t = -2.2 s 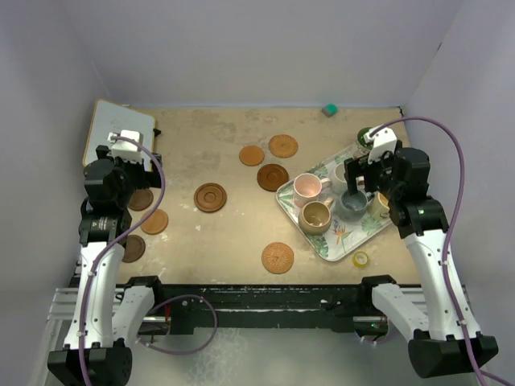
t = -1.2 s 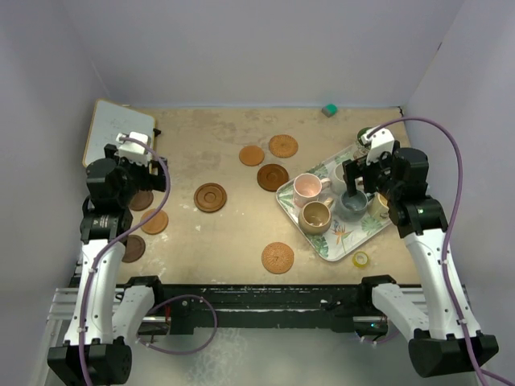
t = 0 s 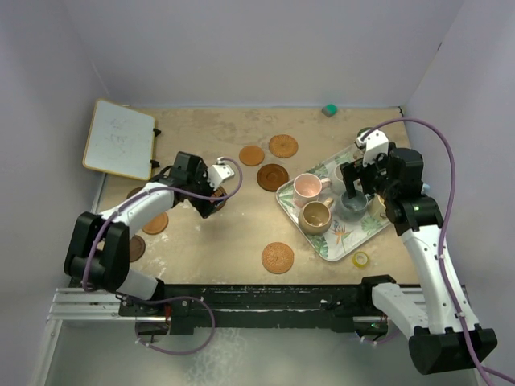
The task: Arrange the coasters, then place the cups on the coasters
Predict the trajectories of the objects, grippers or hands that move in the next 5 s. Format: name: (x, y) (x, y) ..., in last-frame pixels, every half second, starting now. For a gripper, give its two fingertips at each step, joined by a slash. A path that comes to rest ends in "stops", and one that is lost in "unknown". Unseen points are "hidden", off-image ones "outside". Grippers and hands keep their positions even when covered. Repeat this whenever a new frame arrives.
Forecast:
brown ridged wooden coaster: (210, 197) (210, 193) (210, 186) (208, 167) stops
brown ridged wooden coaster: (273, 177) (273, 177) (273, 177) (273, 177) (273, 177) (273, 177) (273, 177) (271, 178) (253, 175) (239, 168) (239, 166)
small orange wooden coaster: (252, 155) (252, 155) (252, 155) (252, 155) (252, 155) (252, 155) (252, 155) hidden (252, 153) (250, 147) (249, 145)
robot's left gripper: (203, 190)/(216, 210) (213, 197)/(221, 212) (215, 186)/(220, 194) (216, 168)/(221, 176) (245, 157)/(254, 170) (253, 153)/(264, 163) (263, 163)/(274, 174) (262, 167)/(268, 173) (240, 165)/(247, 171) (227, 159)/(234, 164) (225, 154)/(236, 162)

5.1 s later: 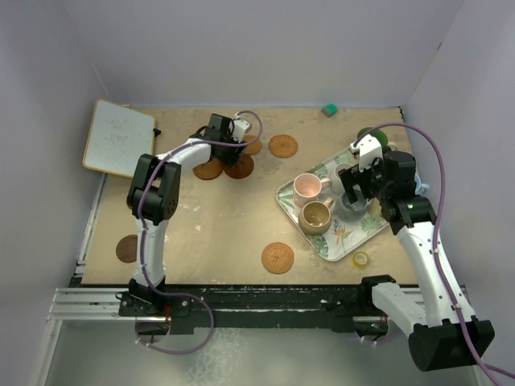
small dark walnut coaster: hidden hidden (139, 199) (139, 199) (139, 199) (139, 199) (146, 198) (163, 197) (189, 195) (202, 193) (204, 194)
robot's left gripper: (225, 155)/(237, 163) (207, 150)/(221, 162) (150, 184)/(168, 193) (131, 197)/(149, 201) (140, 192)/(154, 195) (144, 194)/(154, 196) (154, 195)/(160, 197) (173, 197)/(177, 200) (206, 199)/(209, 202) (214, 198)/(217, 201) (214, 198)/(222, 208)
robot's right gripper: (347, 184)/(375, 169) (346, 185)/(375, 170) (343, 187)/(371, 171) (342, 188)/(369, 172) (340, 189)/(366, 173) stops

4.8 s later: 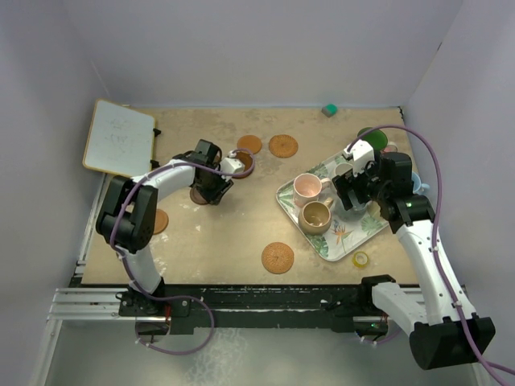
brown ridged wooden coaster: (208, 166) (208, 166) (208, 166) (207, 166) (207, 166) (208, 161) (208, 157) stops
robot's left gripper: (214, 198)/(219, 204) (212, 194)/(220, 205) (203, 181)/(212, 189) (210, 171)/(219, 178) (213, 167)/(220, 174) (215, 159)/(221, 165) (215, 156)/(224, 164) (227, 153)/(236, 163) (229, 156)/(238, 165) (232, 150)/(238, 157) (232, 148)/(239, 155)

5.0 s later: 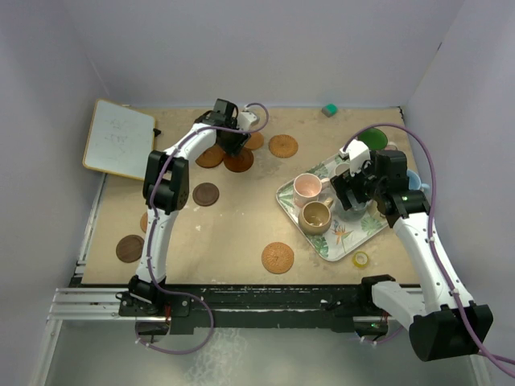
small orange wooden coaster: (252, 141) (252, 141) (252, 141) (254, 148) (259, 166) (265, 184) (250, 206) (223, 229) (216, 234) stops
robot's left gripper: (232, 148)/(239, 155) (238, 141)/(248, 149) (254, 136)/(264, 145) (261, 142)/(267, 147) (274, 157)/(277, 161) (269, 187)/(272, 191) (245, 212)/(247, 216) (218, 235)/(220, 239) (219, 208)/(223, 218) (213, 165)/(224, 178) (186, 152)/(207, 167)
robot's right gripper: (338, 194)/(363, 176) (338, 194)/(363, 176) (338, 194)/(363, 176) (338, 194)/(363, 177) (338, 194)/(363, 177) (338, 194)/(363, 177) (339, 194)/(364, 177) (339, 194)/(364, 176) (340, 194)/(365, 176) (333, 170)/(359, 153) (298, 152)/(320, 135)

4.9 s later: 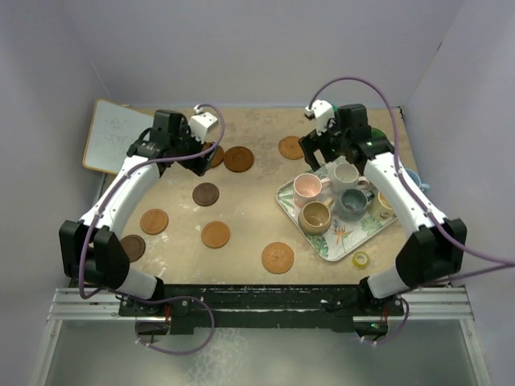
woven rattan coaster: (293, 147) (293, 147) (293, 147) (293, 147) (292, 148) (284, 159) (269, 177) (259, 196) (250, 212) stops
robot's left gripper: (192, 152)/(211, 166) (176, 151)/(201, 165) (174, 149)/(199, 163) (174, 151)/(199, 164) (174, 150)/(199, 163) (172, 148)/(198, 161) (167, 148)/(194, 160) (146, 145)/(176, 152) stops
robot's right gripper: (307, 159)/(328, 141) (287, 143)/(309, 129) (279, 144)/(300, 136) (274, 153)/(294, 146) (273, 155)/(292, 150) (269, 165)/(285, 160) (253, 188)/(267, 180) (242, 210)/(254, 200) (239, 229)/(248, 217) (242, 197)/(254, 183) (237, 179)/(252, 163)

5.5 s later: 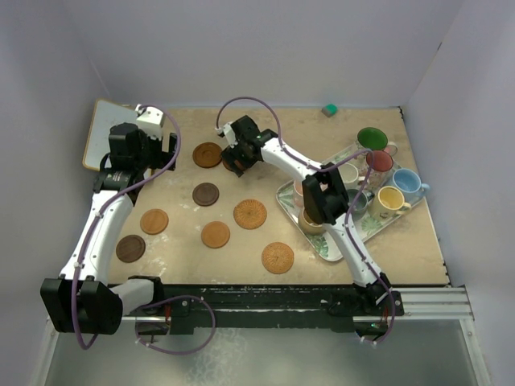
small orange wooden coaster: (154, 221) (154, 221) (154, 221) (154, 221) (154, 221) (154, 221) (154, 221) (154, 221) (154, 221) (159, 222) (165, 222)
robot's left gripper: (144, 145)/(174, 152) (145, 145)/(175, 152) (144, 145)/(174, 153) (143, 148)/(173, 158) (148, 160)/(176, 173) (156, 181)/(180, 198) (159, 206)/(177, 223) (162, 221)/(173, 231) (164, 223)/(168, 226) (171, 225)/(173, 227) (183, 229)/(184, 231)
robot's right gripper: (237, 173)/(253, 158) (239, 168)/(254, 153) (239, 168)/(255, 152) (257, 157)/(276, 135) (299, 183)/(321, 161) (318, 185)/(343, 165) (315, 190)/(337, 169) (312, 193)/(334, 171) stops

